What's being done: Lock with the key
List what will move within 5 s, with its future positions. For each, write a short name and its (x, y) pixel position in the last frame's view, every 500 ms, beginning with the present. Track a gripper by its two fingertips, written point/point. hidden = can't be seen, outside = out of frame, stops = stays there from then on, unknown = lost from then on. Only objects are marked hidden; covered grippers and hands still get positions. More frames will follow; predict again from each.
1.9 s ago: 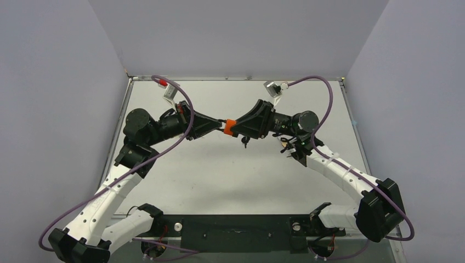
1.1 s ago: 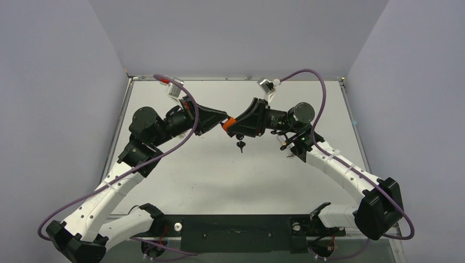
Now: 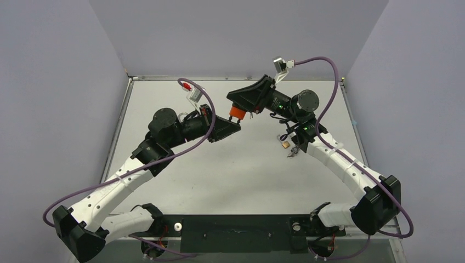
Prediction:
orange padlock: (237, 115) (235, 121) (232, 122) (229, 123) (225, 120) (223, 117) (221, 113) (222, 108) (222, 102) (228, 131) (234, 159)
black-headed keys on a ring: (251, 113) (250, 120) hidden hidden hidden hidden hidden hidden (233, 94) (241, 124) (248, 154)
robot's left gripper: (240, 126)/(240, 126) (237, 133)/(237, 133) (235, 132)/(235, 132) (233, 134)/(233, 134) (228, 131)/(228, 131) (227, 125)/(227, 125) (226, 122)/(226, 122) (228, 124)/(228, 124) (220, 112)/(220, 112) (229, 144)/(229, 144) (229, 166)/(229, 166)
robot's right gripper: (227, 96)/(228, 96) (227, 104)/(228, 103) (225, 104)/(225, 103) (218, 107)/(219, 105) (214, 105)/(214, 104) (213, 100)/(214, 98) (209, 99)/(210, 97) (217, 106)/(219, 101) (236, 126)/(240, 120) (249, 122)/(251, 106) (241, 155)/(235, 137)

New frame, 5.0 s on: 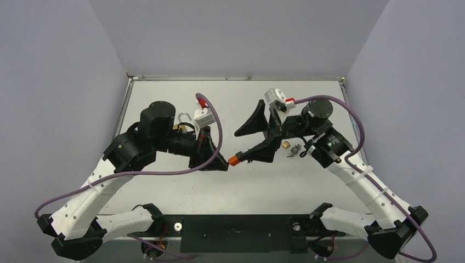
orange padlock: (234, 160) (234, 160) (234, 160) (237, 151) (242, 140) (246, 129) (245, 128) (244, 128) (244, 126) (244, 122) (243, 117)
black-headed keys on a ring: (248, 155) hidden hidden hidden hidden (264, 139) (263, 138) (262, 137) (262, 135) (261, 132) (259, 129)
robot's left gripper: (229, 166)/(229, 166) (229, 167)/(229, 167) (229, 166)/(229, 166) (226, 148)/(229, 157) (215, 120)/(223, 131) (228, 121)/(233, 134) (231, 122)/(234, 135) (233, 127)/(233, 128) (235, 125)/(235, 125) (237, 121)/(237, 121) (237, 116)/(237, 116)
robot's right gripper: (240, 156)/(235, 137) (237, 167)/(232, 153) (235, 167)/(232, 160) (235, 161)/(234, 156) (245, 138)/(245, 135) (250, 131)/(249, 128) (248, 130)/(247, 127) (247, 129)/(246, 126) (245, 127)/(245, 124) (242, 123)/(242, 120) (239, 119)/(240, 116)

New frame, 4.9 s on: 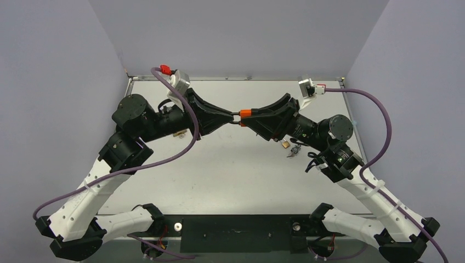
orange padlock: (243, 118) (241, 114) (238, 111) (233, 119) (230, 125) (228, 125) (226, 123) (224, 119) (221, 112) (235, 127) (248, 144)
black-headed keys on a ring: (259, 129) hidden hidden (244, 133) (244, 135) (243, 136) (242, 133) (244, 130) (250, 127) (262, 133) (270, 146)
robot's left gripper: (237, 116)/(237, 116) (240, 114)/(240, 114) (235, 111)/(235, 111) (228, 113)/(228, 113) (224, 119)/(224, 119) (225, 120)/(225, 120) (221, 117)/(221, 117) (217, 111)/(217, 111) (212, 101)/(212, 101) (226, 120)/(226, 120) (248, 137)/(248, 137)
robot's right gripper: (239, 119)/(240, 117) (238, 116)/(239, 113) (234, 116)/(235, 113) (239, 124)/(243, 117) (250, 127)/(248, 119) (237, 134)/(239, 129) (238, 133)/(238, 131) (242, 130)/(242, 129) (247, 130)/(247, 129) (265, 132)/(266, 132) (271, 146)/(272, 147)

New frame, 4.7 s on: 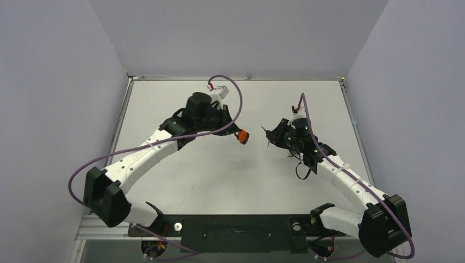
orange padlock: (242, 136) (249, 144) stops
black-headed keys on a ring: (267, 136) (269, 146) (265, 147) stops
robot's left gripper: (238, 129)/(238, 129) (250, 137)/(250, 137) (247, 137)/(253, 137) (242, 122)/(251, 123) (175, 110)/(185, 104) (171, 128)/(182, 124) (172, 131)/(183, 127) (173, 127)/(185, 123) (176, 128)/(187, 124) (183, 150)/(194, 145) (179, 117)/(191, 114)
robot's right gripper: (268, 136)/(269, 136) (269, 147)/(270, 147) (265, 147)/(266, 148) (260, 143)/(268, 147) (265, 139)/(276, 144) (266, 139)/(277, 144) (265, 140)/(276, 145) (264, 140)/(275, 144) stops

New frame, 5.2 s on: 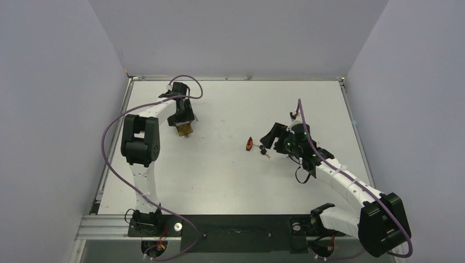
large brass padlock: (186, 126) (189, 132) (193, 139) (198, 156) (203, 156) (205, 155) (207, 155) (213, 154) (224, 162) (235, 168) (235, 166)
robot's left gripper: (177, 125)/(189, 122) (181, 125)/(188, 123) (193, 135)/(193, 134) (197, 152)/(197, 152) (200, 151)/(200, 151) (201, 151)/(201, 151) (201, 150)/(201, 150) (196, 134)/(202, 130) (204, 113)/(208, 119) (219, 133)/(216, 145) (227, 141)/(223, 151)
robot's right gripper: (262, 140)/(273, 144) (262, 141)/(273, 144) (252, 148)/(262, 150) (233, 155)/(244, 154) (212, 162)/(223, 159) (205, 162)/(214, 159) (204, 160)/(205, 159) (213, 161)/(214, 161) (223, 170)/(223, 169) (235, 175)/(235, 173) (237, 173)/(237, 171)

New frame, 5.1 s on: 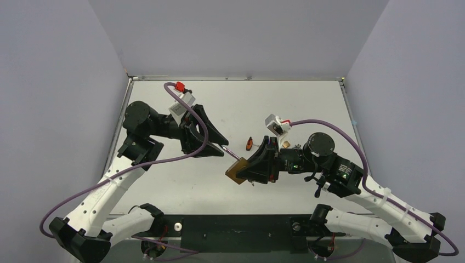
large brass padlock: (235, 166) (235, 161) (233, 135) (231, 108) (231, 100) (230, 101) (228, 100) (228, 99) (230, 103) (233, 107) (235, 111)
robot's left gripper: (228, 144)/(225, 152) (228, 148)/(228, 148) (229, 129)/(229, 130) (218, 99)/(218, 99) (217, 88)/(217, 88) (217, 86)/(217, 86) (217, 85)/(217, 85) (216, 85)/(216, 85) (216, 84)/(216, 84) (216, 85)/(216, 85) (219, 98)/(221, 102)
robot's right gripper: (236, 173)/(237, 171) (237, 166)/(237, 165) (236, 149)/(242, 136) (238, 120)/(237, 105) (236, 108)/(232, 99) (236, 106)/(232, 100) (229, 106)/(226, 100) (225, 107)/(223, 101) (226, 107)/(225, 104) (230, 107)/(230, 106) (236, 118)/(236, 117)

